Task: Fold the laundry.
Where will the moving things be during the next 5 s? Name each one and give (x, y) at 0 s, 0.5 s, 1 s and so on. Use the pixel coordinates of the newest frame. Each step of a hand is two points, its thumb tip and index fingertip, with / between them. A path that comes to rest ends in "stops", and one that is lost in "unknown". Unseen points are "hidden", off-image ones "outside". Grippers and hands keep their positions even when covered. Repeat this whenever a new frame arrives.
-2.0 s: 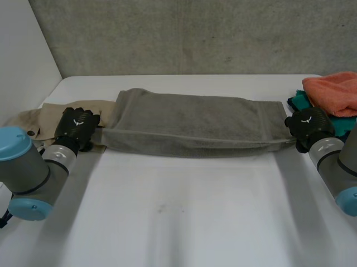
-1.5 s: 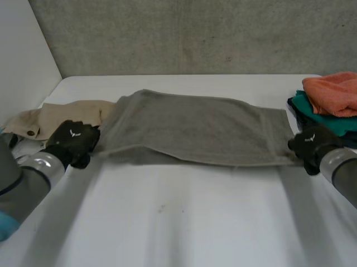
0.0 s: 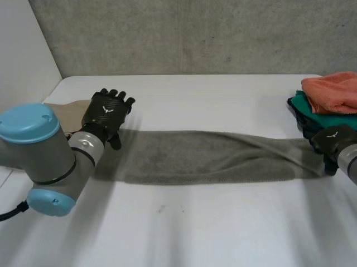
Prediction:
grey towel: (209, 157) (209, 157) (209, 157) (212, 155) (212, 155) (251, 166) (226, 166) (210, 165) stops
left robot hand: (117, 148)/(132, 100) (116, 154)/(130, 106) (116, 158)/(130, 110) (116, 159)/(130, 111) (116, 160)/(130, 112) (113, 155)/(128, 105) (120, 144)/(134, 90) (170, 155)/(190, 103) (171, 148)/(187, 101) (154, 143)/(164, 98) (156, 153)/(165, 110)
right robot hand: (329, 172)/(315, 151) (330, 147)/(321, 105) (314, 155)/(296, 110) (317, 122)/(312, 79) (320, 175)/(304, 143) outside (181, 182)/(158, 151) (228, 193)/(205, 150) (261, 199)/(239, 152) (263, 198)/(244, 156) (265, 196)/(249, 159)

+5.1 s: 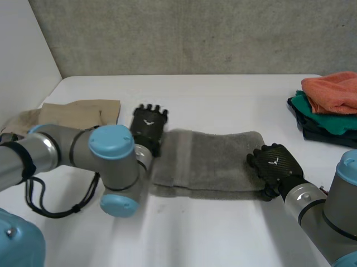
grey towel: (210, 165) (209, 168) (207, 170) (207, 171) (206, 171) (203, 170) (221, 132) (284, 79) (338, 82) (338, 84) (338, 85)
tan shorts: (61, 131) (61, 131) (61, 131) (61, 131) (61, 131) (61, 131) (61, 131) (61, 131) (61, 131) (61, 131) (70, 132)
left robot hand: (157, 155)/(166, 112) (158, 147)/(169, 95) (167, 137)/(176, 79) (174, 163)/(187, 107) (188, 176)/(214, 121) (203, 163)/(244, 107) (201, 156)/(241, 100) (200, 150)/(239, 91) (186, 139)/(220, 78) (146, 105)/(168, 41) (123, 83)/(134, 16)
right robot hand: (265, 196)/(249, 160) (252, 179)/(238, 143) (228, 163)/(213, 107) (234, 170)/(215, 118) (232, 190)/(211, 146) (215, 204)/(197, 163) (229, 152)/(216, 119) (251, 85)/(245, 63) outside outside outside

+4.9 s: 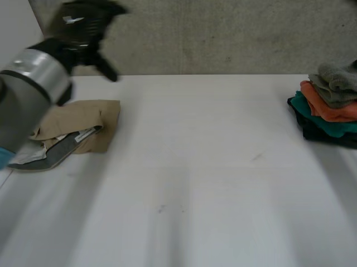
tan shorts: (61, 131) (102, 136) (143, 142) (168, 146) (168, 146) (172, 142) (173, 93) (181, 111) (190, 129) (197, 142) (202, 148)
left robot hand: (115, 79)/(126, 11) (155, 97)/(166, 36) (196, 115)/(206, 61) (208, 114)/(224, 53) (76, 139)/(94, 102) (99, 140)/(107, 127) (106, 49)/(110, 36) (125, 98)/(132, 82) (144, 146)/(155, 128) (157, 171)/(170, 147) (161, 159)/(176, 124)
right robot hand: outside outside outside (298, 167)/(285, 114) (194, 201)/(173, 145) (170, 184)/(160, 165) (293, 51)/(282, 34) (285, 94)/(273, 77) (277, 137)/(264, 120) (273, 166)/(259, 145) (276, 175)/(261, 144)

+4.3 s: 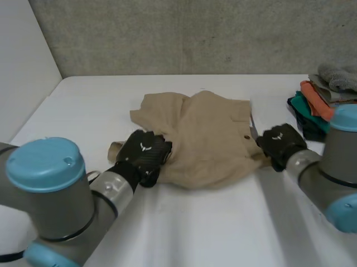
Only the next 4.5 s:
tan shorts: (195, 140) (200, 146) (205, 152) (211, 157) (208, 158) (203, 164) (205, 169) (222, 138) (247, 86) (273, 33)
left robot hand: (156, 176)/(168, 156) (160, 164)/(174, 133) (163, 152)/(179, 110) (167, 141)/(185, 87) (154, 133)/(167, 73) (169, 132)/(182, 75) (176, 149)/(196, 97) (176, 149)/(201, 95) (184, 136)/(217, 77) (192, 124)/(232, 58)
right robot hand: (272, 163)/(259, 145) (275, 172)/(261, 145) (278, 180)/(262, 144) (281, 189)/(264, 144) (220, 176)/(207, 157) (213, 160)/(199, 118) (244, 157)/(229, 106) (261, 134)/(244, 94) (283, 85)/(270, 55) (306, 36)/(296, 17)

